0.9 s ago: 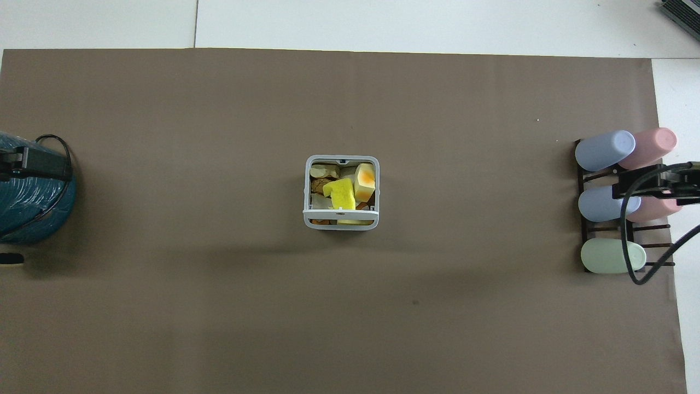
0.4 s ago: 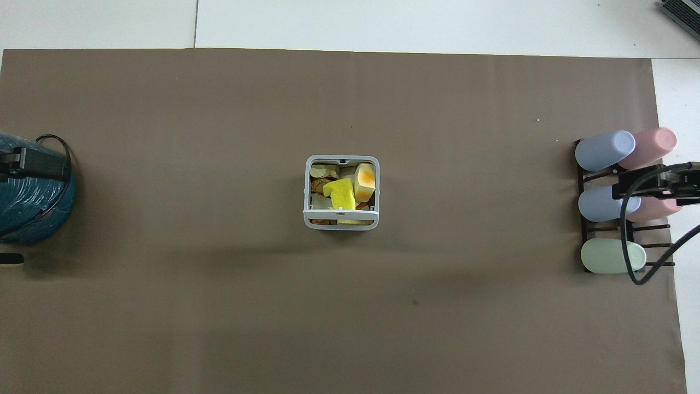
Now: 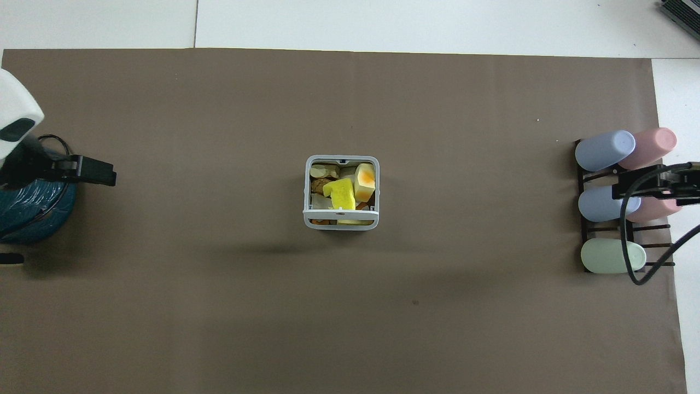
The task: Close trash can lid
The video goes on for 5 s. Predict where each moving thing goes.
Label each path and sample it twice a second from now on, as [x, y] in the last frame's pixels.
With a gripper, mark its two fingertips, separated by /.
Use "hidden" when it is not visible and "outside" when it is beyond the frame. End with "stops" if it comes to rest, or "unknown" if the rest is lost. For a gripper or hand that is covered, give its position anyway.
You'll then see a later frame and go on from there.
white trash can lid: [341, 216] [341, 216] [341, 216] [341, 213] [341, 200] [341, 194] stops
robot's left gripper: [108, 177]/[51, 174] [220, 210]/[168, 204] [278, 232]/[257, 229] [315, 213]/[315, 213] [326, 180]/[326, 180] [333, 168]/[333, 169] [344, 161]/[343, 161] [343, 171]/[337, 172] [291, 175]/[258, 177] [194, 153]/[148, 154] [102, 152]/[49, 154]

